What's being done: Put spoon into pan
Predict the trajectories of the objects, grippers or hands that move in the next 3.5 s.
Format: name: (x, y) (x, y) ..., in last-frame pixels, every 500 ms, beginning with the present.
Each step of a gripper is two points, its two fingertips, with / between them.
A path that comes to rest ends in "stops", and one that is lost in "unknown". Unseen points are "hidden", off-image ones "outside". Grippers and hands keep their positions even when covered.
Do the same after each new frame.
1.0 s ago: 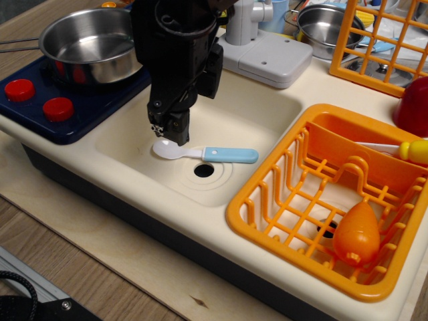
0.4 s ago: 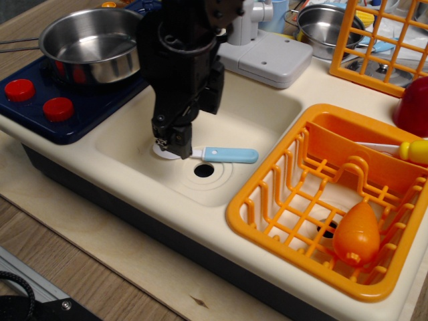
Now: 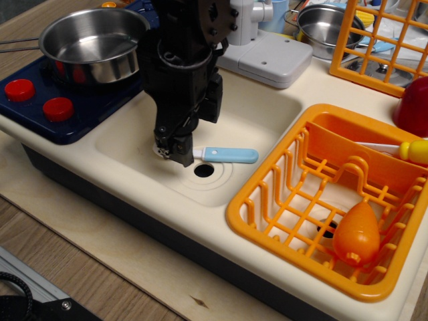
white spoon with light blue handle: (206, 153) (206, 153) (211, 148) (209, 145) (199, 132) (154, 115) (92, 19) (104, 6)
black robot gripper: (188, 165)/(211, 121) (192, 173)/(212, 133) (201, 159)/(208, 142) (200, 154)/(205, 138) (193, 143)/(196, 129) (140, 127)/(148, 112) (83, 29)/(91, 15) outside

